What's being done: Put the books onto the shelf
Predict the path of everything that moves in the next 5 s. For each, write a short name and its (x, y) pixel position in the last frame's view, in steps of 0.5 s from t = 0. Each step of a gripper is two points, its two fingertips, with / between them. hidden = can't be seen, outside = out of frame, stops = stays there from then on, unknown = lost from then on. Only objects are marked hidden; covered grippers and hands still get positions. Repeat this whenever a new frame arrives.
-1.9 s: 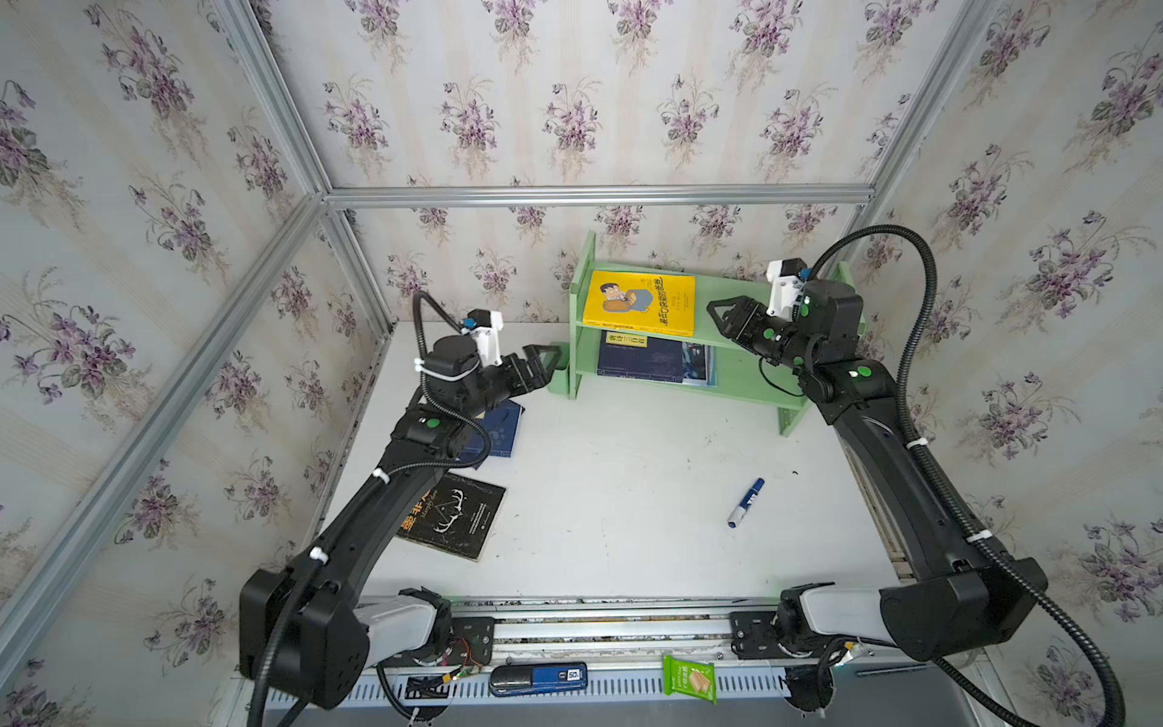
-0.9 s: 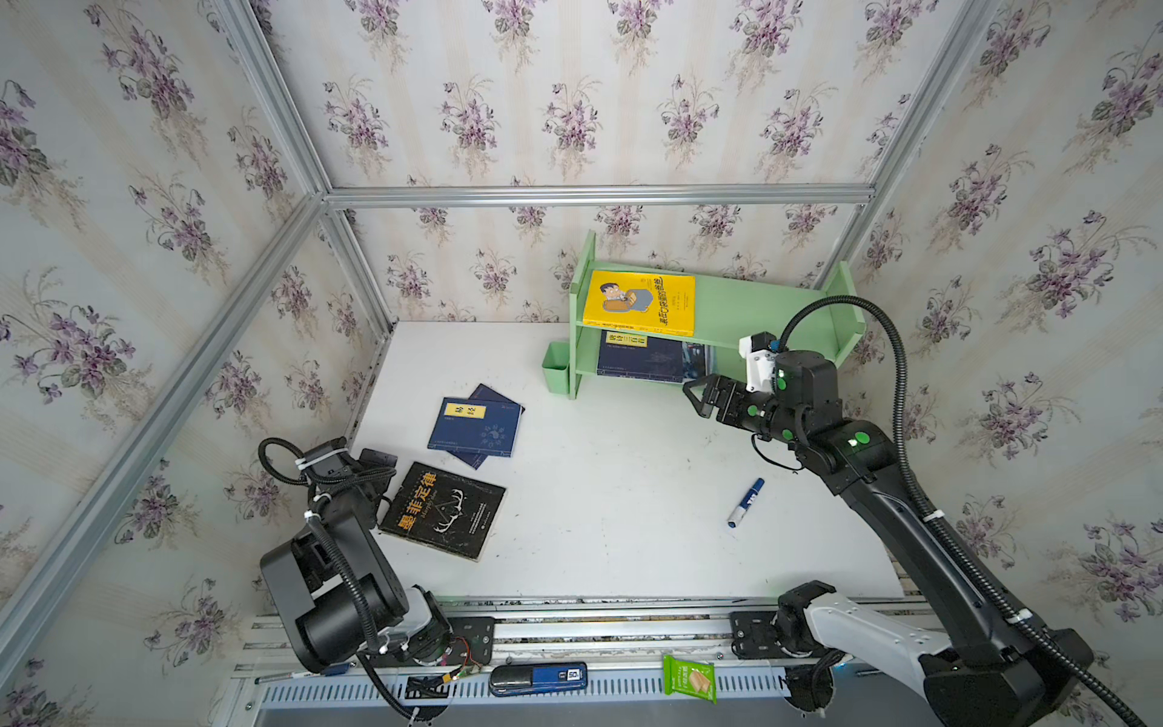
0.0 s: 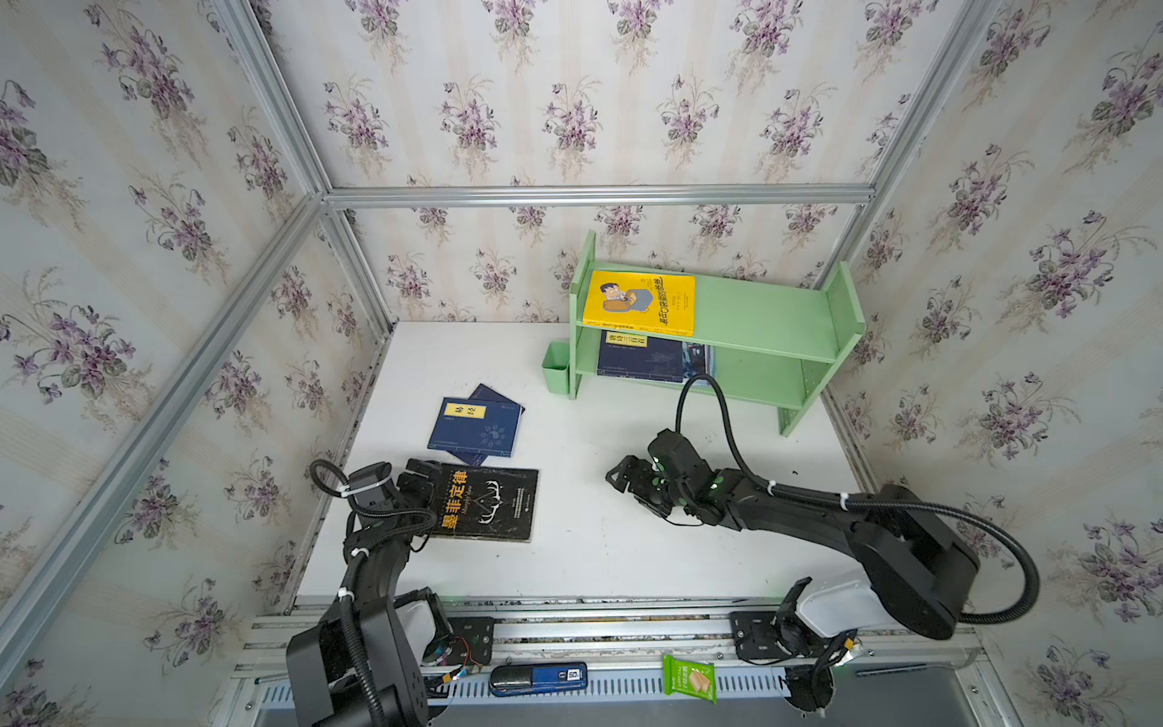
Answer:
black book with antler cover: (480, 502) (530, 485) (580, 469) (588, 468) (588, 469) (589, 469) (584, 468) (581, 467) (583, 468) (574, 471) (572, 473)
robot's left gripper: (426, 506)/(438, 465) (487, 501)/(510, 466) (542, 471)/(573, 447) (522, 476)/(556, 452) (547, 519)/(580, 494) (561, 509)/(588, 482) (533, 495)/(558, 465) (525, 494)/(551, 465) (538, 494)/(564, 466) (543, 496)/(566, 468) (530, 503)/(557, 474)
robot's right gripper: (608, 475)/(636, 493) (577, 470)/(602, 485) (609, 452)/(634, 467) (613, 438)/(643, 445) (587, 434)/(617, 433) (580, 435)/(609, 432) (569, 474)/(597, 472) (575, 452)/(607, 447) (593, 451)/(623, 446) (581, 464)/(606, 458) (584, 468)/(612, 461)

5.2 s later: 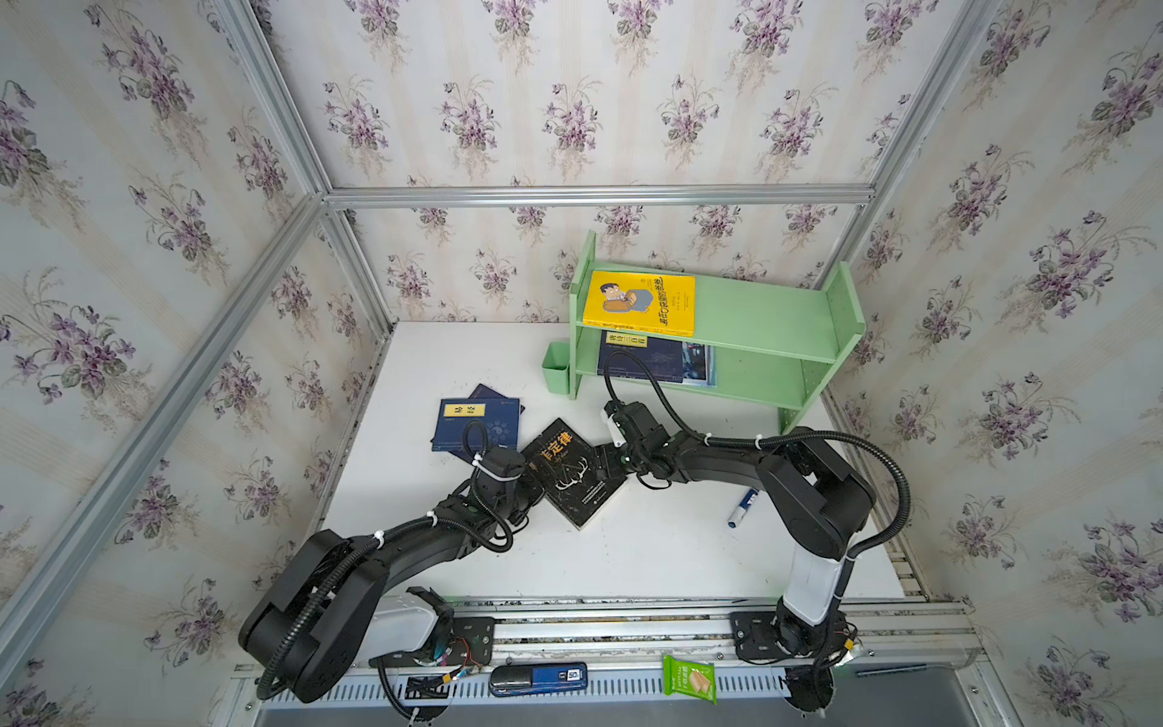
black book with antler cover: (572, 473) (569, 471) (541, 473) (540, 476) (536, 473) (532, 471) (525, 406) (541, 304) (585, 244) (614, 242) (617, 243)
robot's left gripper: (532, 499)/(559, 469) (536, 492)/(562, 463) (546, 485)/(562, 462) (543, 493)/(559, 471) (534, 492)/(543, 481) (535, 488)/(539, 483) (526, 433)/(531, 432) (542, 336)/(546, 337) (584, 280)/(586, 279) (612, 276)/(614, 274) (617, 275)/(620, 272)
robot's right gripper: (589, 465)/(618, 458) (572, 469)/(593, 463) (551, 476)/(569, 472) (552, 480)/(569, 475) (550, 480)/(567, 475) (558, 480)/(579, 476) (592, 423)/(625, 411) (658, 362)/(668, 362) (665, 327)/(651, 323) (644, 301)/(633, 302) (640, 294)/(636, 297)

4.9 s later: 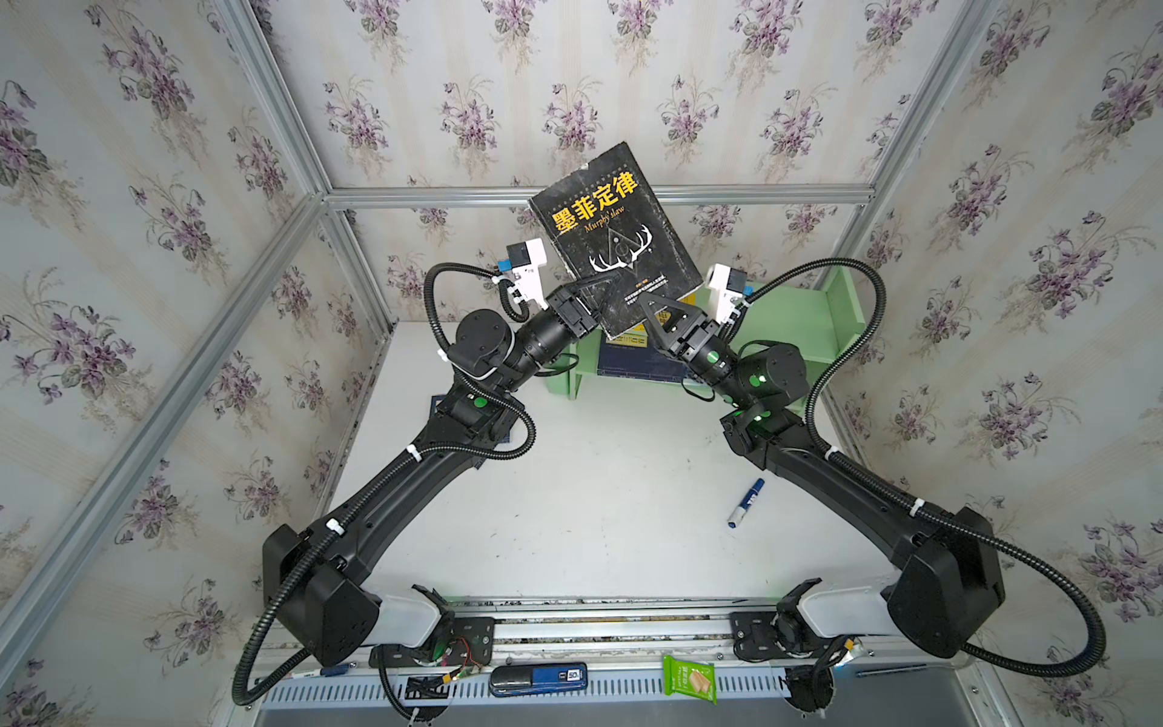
black book with antler cover: (616, 242) (625, 254) (658, 291) (665, 318) (658, 326) (651, 295) (658, 282) (661, 277) (671, 264) (661, 268) (652, 277)
robot's left gripper: (618, 275)/(619, 273) (604, 280)/(615, 274) (558, 295)/(573, 289) (575, 323)/(588, 322) (591, 330)/(593, 330) (589, 307)/(591, 307) (600, 296)/(601, 296) (604, 293)/(605, 292) (603, 262)/(611, 254) (535, 296)/(556, 280) (530, 318)/(552, 300)
robot's right gripper: (641, 294)/(636, 297) (664, 295)/(663, 296) (714, 313)/(713, 315) (714, 349)/(712, 349) (709, 343)/(707, 343) (704, 350)/(698, 356) (709, 333)/(702, 338) (705, 320)/(702, 324) (713, 299)/(712, 302) (702, 284)/(703, 288) (688, 300)/(689, 304)

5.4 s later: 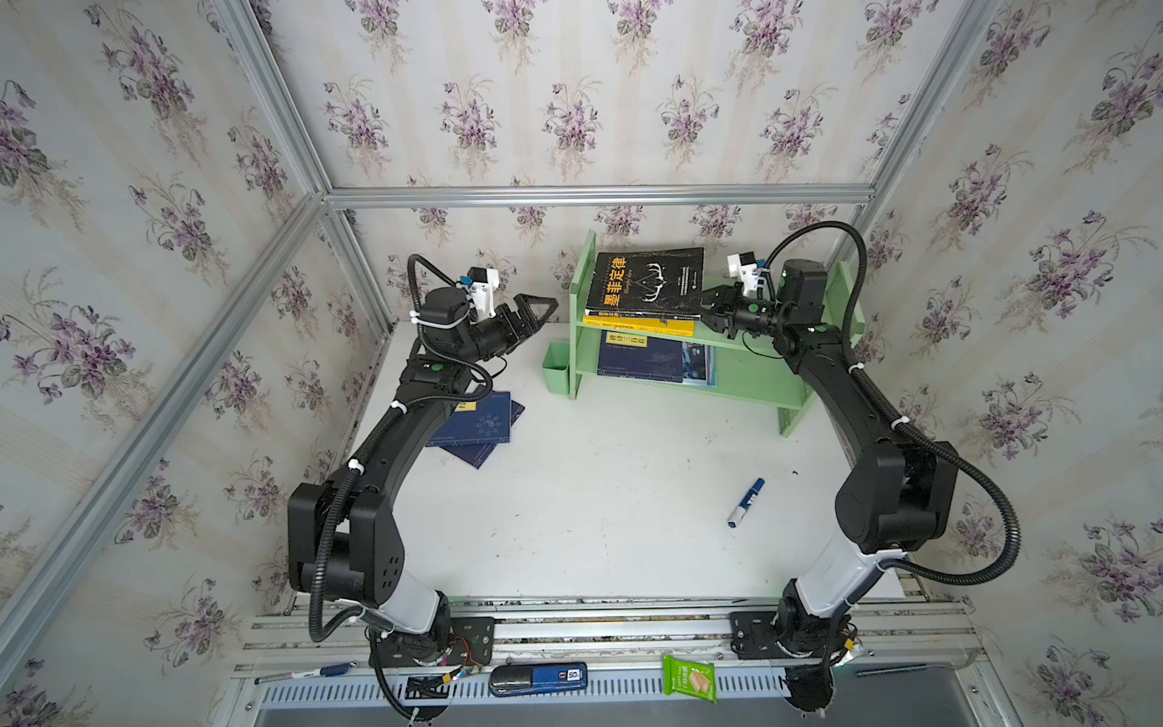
robot's left gripper: (535, 321)/(556, 302) (547, 316)/(570, 300) (558, 320)/(581, 303) (566, 320)/(590, 304) stops
robot's right gripper: (683, 299)/(684, 303) (679, 304)/(680, 308) (678, 303)/(679, 307) (679, 302)/(680, 307) (680, 303)/(682, 308) (679, 304)/(680, 308) (679, 303)/(682, 309) (686, 302)/(690, 308) (688, 306)/(692, 311) (695, 299)/(703, 307) (700, 301)/(710, 310)

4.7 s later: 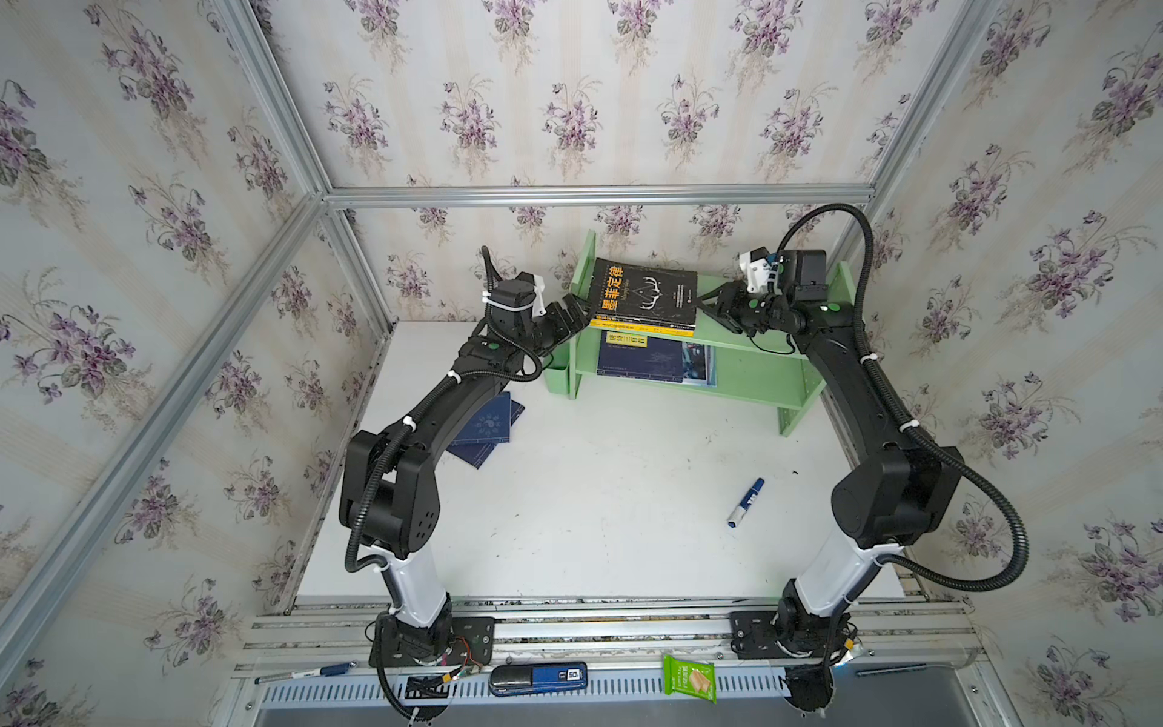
blue book with yellow label: (469, 418) (469, 418) (469, 418) (469, 418) (469, 420) (472, 434) (480, 459) (493, 476) stops
dark navy book with yellow label: (480, 425) (480, 425) (480, 425) (480, 425) (480, 426) (482, 434) (490, 457) (496, 473) stops
robot's left gripper: (565, 329)/(593, 307) (564, 320)/(593, 303) (477, 370)/(508, 349) (444, 389)/(466, 358) (456, 379)/(475, 347) (469, 400)/(489, 368) (487, 423)/(510, 392) (520, 436)/(545, 407) (463, 457)/(491, 426) (459, 486)/(487, 453) (464, 490)/(491, 458)
robot's right gripper: (697, 301)/(705, 309) (703, 303)/(717, 314) (715, 350)/(742, 362) (729, 380)/(758, 394) (732, 378)/(760, 396) (740, 381)/(770, 399) (747, 403)/(779, 422) (732, 414)/(761, 432) (666, 430)/(695, 437) (548, 446)/(575, 440) (515, 453)/(534, 448)

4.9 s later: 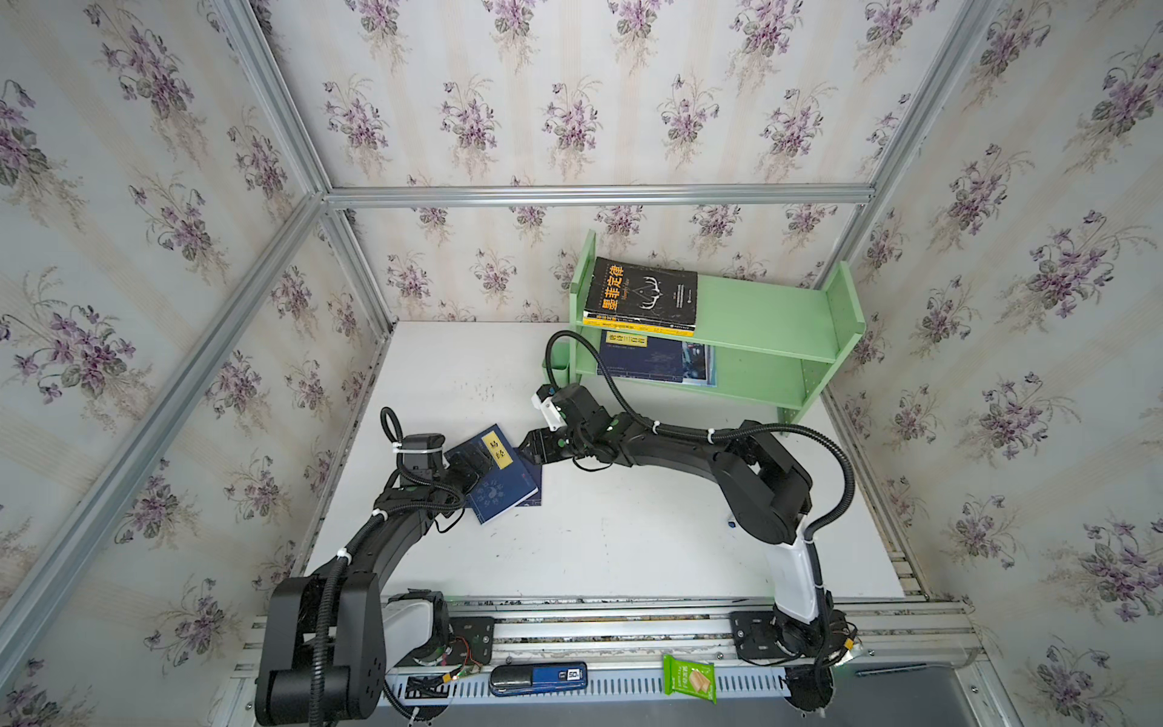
blue book with yellow label: (492, 473) (492, 470) (489, 466) (484, 455) (485, 422) (490, 368) (560, 300) (604, 281) (607, 283) (637, 306) (658, 322)
robot's left gripper: (464, 491)/(491, 459) (468, 487)/(494, 456) (493, 473)/(507, 452) (493, 474)/(496, 469) (490, 443)/(492, 441) (487, 388)/(490, 388) (560, 323)/(561, 324) (605, 305)/(606, 304) (611, 307)/(613, 305) (582, 306)/(600, 303) (563, 337)/(584, 338)
robot's right gripper: (518, 451)/(538, 447) (509, 461)/(522, 458) (504, 461)/(514, 458) (506, 462)/(517, 459) (520, 425)/(540, 419) (607, 385)/(636, 371) (623, 381)/(634, 372) (637, 334)/(638, 330) (639, 316)/(638, 317) (687, 312)/(686, 313) (700, 363)/(699, 362)

